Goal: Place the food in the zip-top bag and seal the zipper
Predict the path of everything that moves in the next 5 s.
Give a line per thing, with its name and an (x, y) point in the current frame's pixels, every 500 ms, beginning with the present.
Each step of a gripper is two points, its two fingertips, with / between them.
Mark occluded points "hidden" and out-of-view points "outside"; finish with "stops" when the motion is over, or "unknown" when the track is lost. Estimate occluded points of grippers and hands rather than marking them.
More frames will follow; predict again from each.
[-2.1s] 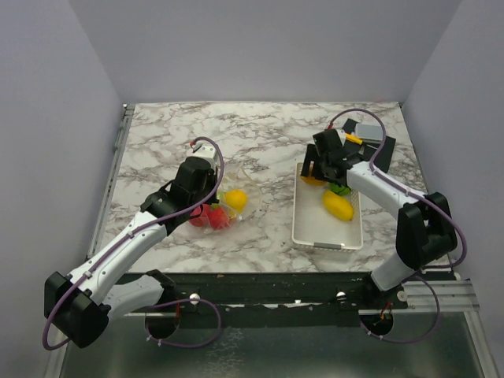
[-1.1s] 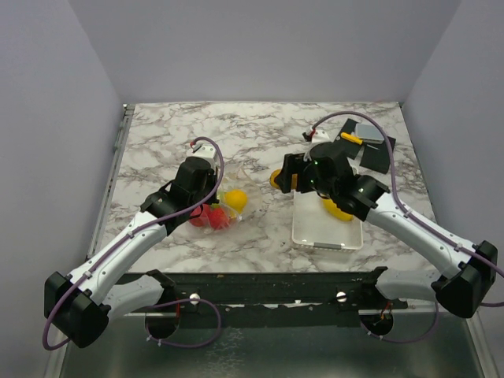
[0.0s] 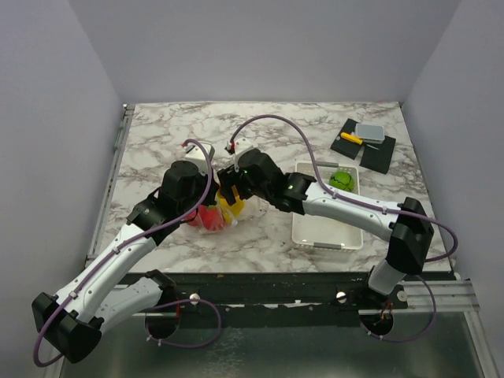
clear zip-top bag: (222, 202) (221, 201) (220, 201) (220, 202) (220, 202) (220, 202) (222, 198) (231, 192) (239, 188) (242, 185) (244, 186)
orange-brown oval fruit: (224, 191) (218, 191) (214, 188) (211, 186) (210, 185) (210, 185) (214, 182) (227, 178) (240, 173) stops
yellow lemon: (232, 205) (228, 203) (228, 202) (228, 201) (228, 201) (228, 201) (230, 197) (241, 189) (253, 184) (256, 181) (258, 182)
red fruit: (212, 219) (209, 217) (209, 218) (209, 218) (209, 218) (209, 218) (213, 217) (227, 214) (246, 208) (250, 205) (252, 206)
red fruit: (194, 216) (191, 217) (191, 217) (191, 217) (191, 217) (191, 217) (196, 215) (217, 212) (236, 209) (238, 205) (238, 204)
small bright orange fruit: hidden hidden hidden hidden hidden hidden hidden (219, 190) (233, 186) stops
robot's left gripper: (218, 185)/(218, 185) (215, 184)/(215, 184) (215, 184)/(215, 184) (216, 184)/(216, 184) (216, 184)/(216, 184) (216, 184)/(216, 184) (214, 184)/(214, 184) (209, 176)/(209, 176) (205, 181)/(205, 181) (211, 193)/(211, 193) (208, 181)/(208, 181)
robot's right gripper: (223, 191)/(243, 178) (216, 192)/(237, 178) (216, 190)/(240, 176) (237, 183)/(261, 178) (247, 199)/(266, 200) (247, 199)/(255, 201) (251, 192)/(251, 192) (257, 176)/(257, 176) (268, 172)/(268, 172) (269, 182)/(269, 182) (271, 173)/(271, 173)

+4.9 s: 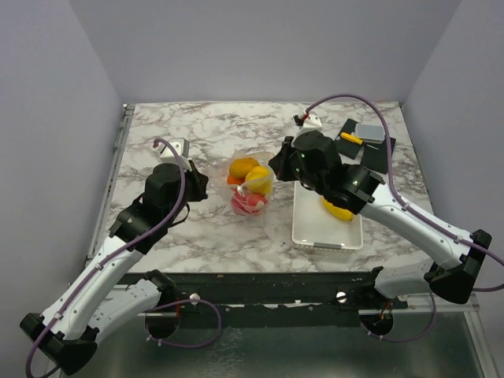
clear zip-top bag: (245, 183) (240, 198) (240, 191) (241, 197) stops
orange-brown oval fruit: (243, 168) (237, 184) (238, 176) (243, 184) stops
yellow lemon: (258, 179) (254, 196) (254, 191) (256, 198) stops
red fruit: (254, 203) (244, 217) (242, 211) (246, 218) stops
red fruit: (240, 202) (227, 211) (227, 206) (231, 212) stops
small bright orange fruit: (235, 180) (228, 192) (225, 183) (231, 190) stops
robot's left gripper: (207, 177)/(207, 177) (211, 195)/(211, 195) (206, 175)/(206, 175) (208, 184)/(208, 184) (208, 187)/(208, 187) stops
robot's right gripper: (272, 161)/(272, 161) (271, 185)/(271, 185) (273, 171)/(273, 171) (271, 177)/(272, 176) (267, 177)/(280, 176) (297, 179)/(316, 179) (318, 185)/(342, 188) (322, 180)/(351, 184) (328, 176)/(355, 181) stops

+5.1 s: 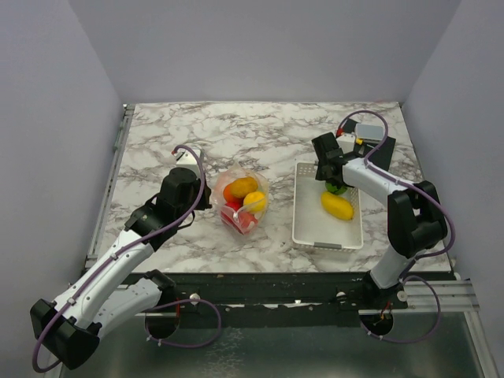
round green fruit: (336, 182) (335, 181) (331, 170) (311, 165) (279, 168) (241, 180) (232, 193) (232, 200) stops
robot's right gripper: (329, 177)/(350, 182) (330, 177)/(346, 181) (329, 165)/(347, 169) (313, 159)/(330, 161) (274, 163)/(290, 159) (233, 178)/(250, 169) (227, 192)/(243, 182) (222, 197)/(244, 184) (228, 192)/(252, 179) (255, 174)/(283, 165) (293, 172)/(322, 168)

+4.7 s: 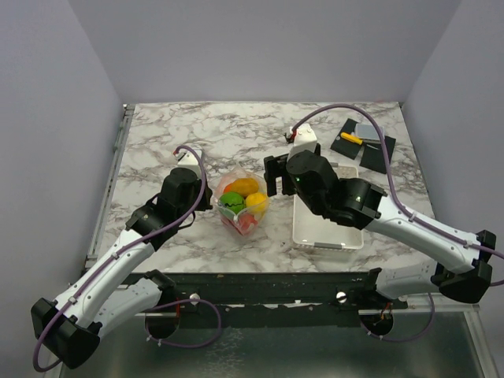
yellow mango: hidden hidden (337, 206) (338, 205) (335, 201) (333, 198) (333, 197) (333, 197) (331, 188) (314, 175) (279, 174)
robot's right gripper: (267, 173)/(296, 165) (305, 178)/(333, 176) (322, 195)/(349, 196) (320, 201)/(347, 201) (321, 200)/(348, 200) (322, 202)/(346, 203) (323, 196)/(347, 200) (327, 196)/(344, 198) (327, 187)/(345, 190) (309, 170)/(328, 171) (270, 171)/(288, 165)

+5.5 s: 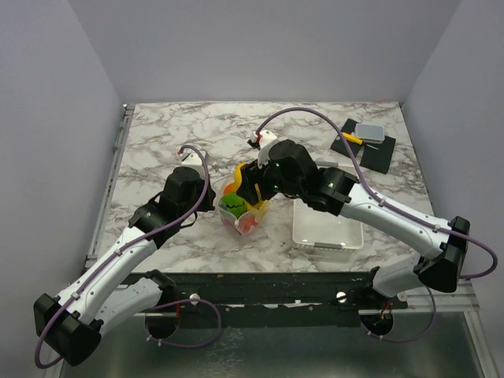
robot's left gripper: (215, 193)/(215, 193) (215, 193)/(215, 193) (215, 193)/(215, 193) (215, 193)/(215, 193) (216, 193)/(216, 193) (216, 194)/(216, 194) (216, 194)/(216, 194) (216, 194)/(216, 194) (220, 195)/(220, 195) (225, 177)/(225, 177) (223, 195)/(223, 195)
robot's right gripper: (240, 190)/(255, 179) (235, 200)/(250, 189) (236, 196)/(252, 186) (240, 191)/(259, 182) (238, 185)/(261, 174) (244, 181)/(268, 173) (257, 184)/(278, 181) (261, 188)/(274, 188) (265, 186)/(265, 186) (263, 182)/(263, 182) (267, 188)/(267, 188)

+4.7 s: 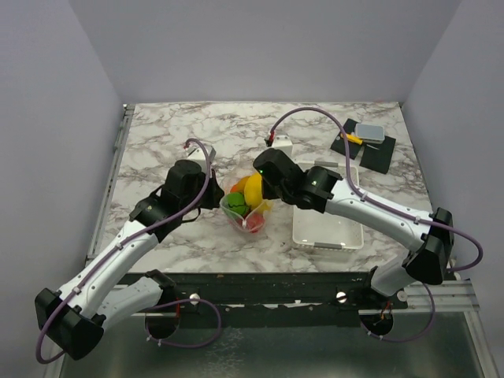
clear zip-top bag: (245, 198) (240, 196) (243, 189) (237, 194) (235, 198) stops
orange-brown oval fruit: (248, 185) (240, 183) (243, 178) (231, 184) (228, 186) stops
round green fruit: (237, 204) (229, 203) (235, 202) (229, 208) (228, 212) stops
yellow mango: (254, 190) (250, 187) (248, 182) (240, 186) (238, 189) stops
yellow lemon: (261, 203) (255, 202) (259, 196) (251, 199) (248, 200) stops
red fruit: (254, 222) (246, 219) (255, 214) (248, 216) stops
red fruit: (238, 217) (228, 216) hidden (230, 218) stops
small bright orange fruit: (239, 192) (228, 189) (235, 186) hidden hidden (219, 198) stops
robot's left gripper: (224, 192)/(224, 192) (220, 186)/(220, 186) (220, 186)/(220, 186) (223, 192)/(223, 192) (218, 198)/(224, 198) (210, 186)/(220, 187) (203, 178)/(218, 181) (206, 175)/(221, 178) (209, 174)/(220, 176) (210, 177)/(220, 179) (210, 178)/(220, 180)
robot's right gripper: (265, 186)/(265, 186) (270, 182)/(270, 182) (259, 174)/(259, 174) (247, 176)/(247, 176) (244, 180)/(244, 180) (243, 182)/(243, 182) (241, 183)/(246, 178) (239, 186)/(254, 172) (252, 211)/(269, 197) (250, 225)/(266, 213) (247, 225)/(259, 216)

